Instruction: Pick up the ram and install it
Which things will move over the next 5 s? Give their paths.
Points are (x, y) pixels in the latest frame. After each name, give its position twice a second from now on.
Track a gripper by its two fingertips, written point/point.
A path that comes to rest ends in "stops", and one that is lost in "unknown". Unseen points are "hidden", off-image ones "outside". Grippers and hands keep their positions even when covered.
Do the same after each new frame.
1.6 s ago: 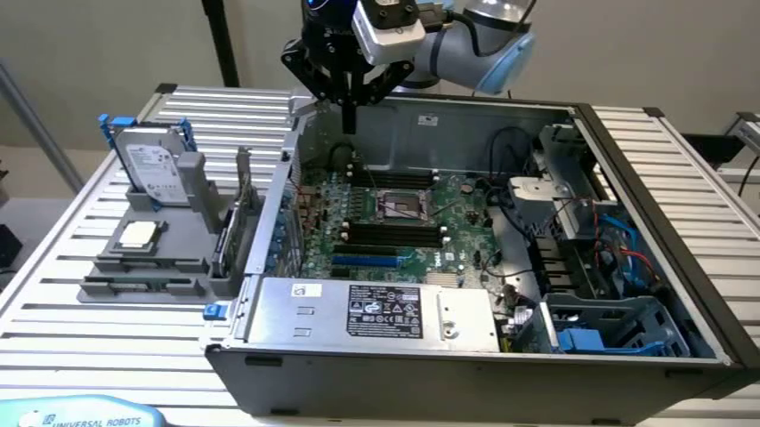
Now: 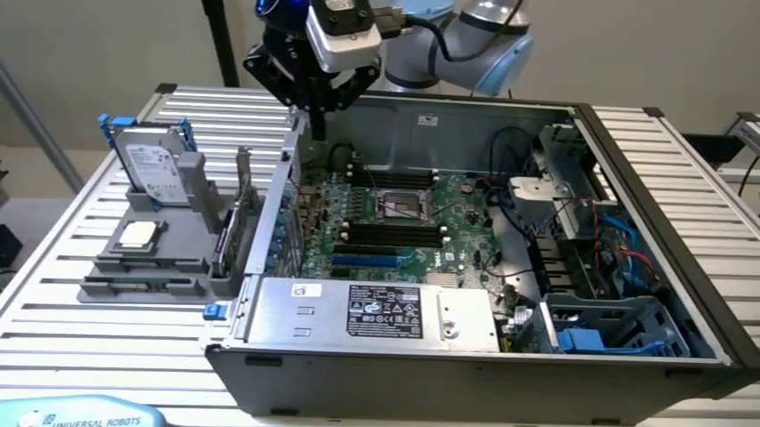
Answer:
gripper: (320, 134)/(320, 134) (299, 135)/(298, 135) (278, 135)/(277, 135) (257, 135)/(256, 135) (236, 135)/(235, 135) (215, 135)/(214, 135) (194, 136)/(193, 136) (173, 137)/(173, 137) (153, 138)/(152, 138) (132, 140)/(132, 140) (112, 144)/(111, 144)

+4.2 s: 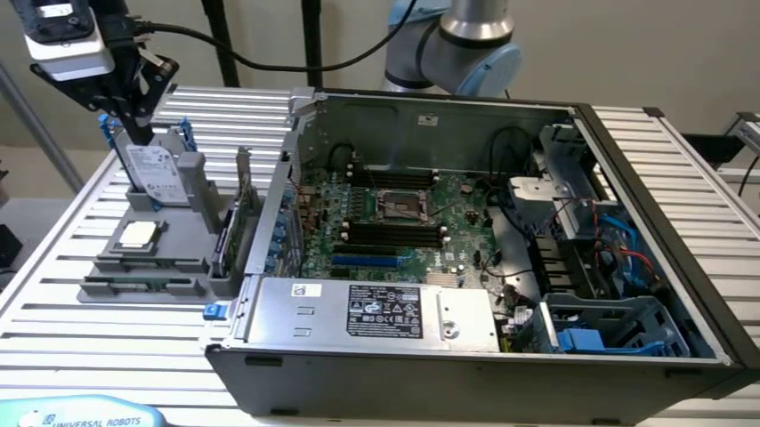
gripper: (144, 139)/(144, 139) (124, 141)/(124, 141) (106, 148)/(105, 148) (98, 157)/(97, 157) stops

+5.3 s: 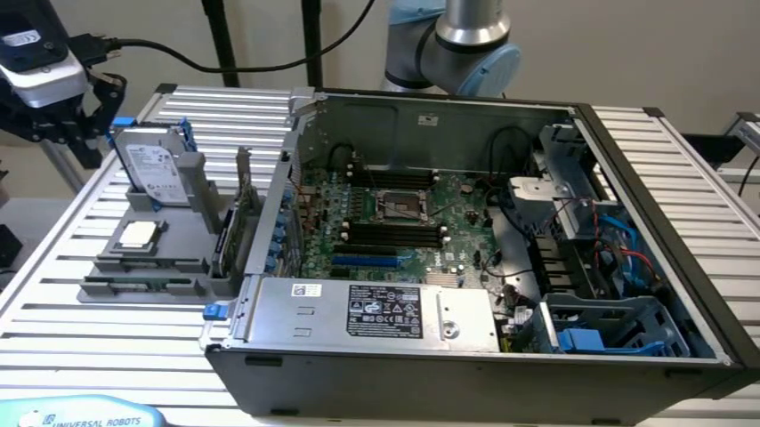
gripper: (94, 162)/(93, 162) (93, 164)/(93, 164) (93, 165)/(93, 166) (93, 167)/(93, 167) (93, 169)/(93, 169) (93, 171)/(93, 171) (93, 172)/(93, 173) (93, 174)/(93, 174) (93, 176)/(93, 176) stops

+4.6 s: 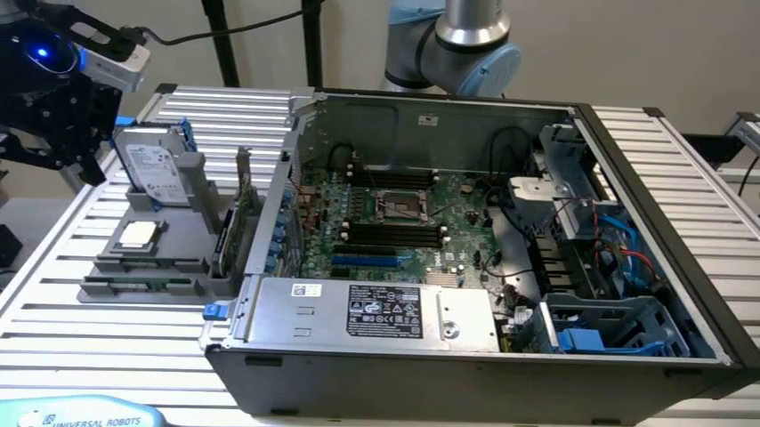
gripper: (94, 179)/(94, 180) (95, 182)/(94, 182) (96, 186)/(96, 186) (98, 190)/(97, 190) (100, 194)/(100, 195) (105, 200)/(104, 200) (108, 206)/(108, 206) (110, 212)/(110, 212) (112, 217)/(111, 219) (118, 217)/(110, 232) (122, 221)/(113, 239)

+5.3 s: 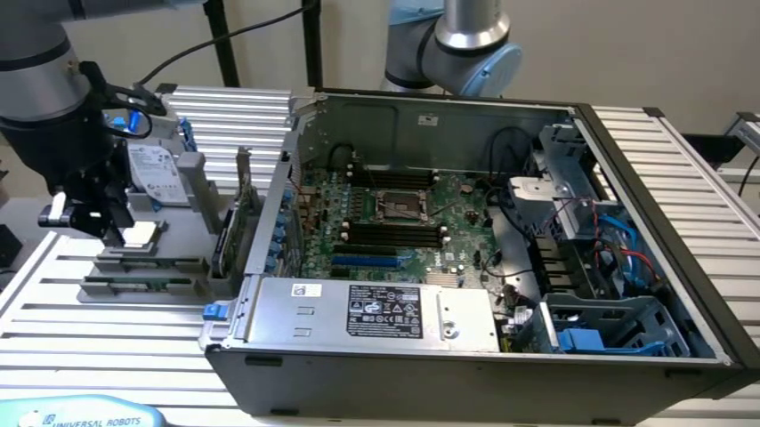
gripper: (123, 225)/(115, 242) (125, 231)/(117, 248) (127, 238)/(119, 256) (129, 245)/(122, 263) (133, 252)/(125, 270) (137, 258)/(130, 276) (140, 263)/(134, 280) (143, 267)/(137, 285) (146, 271)/(139, 288) stops

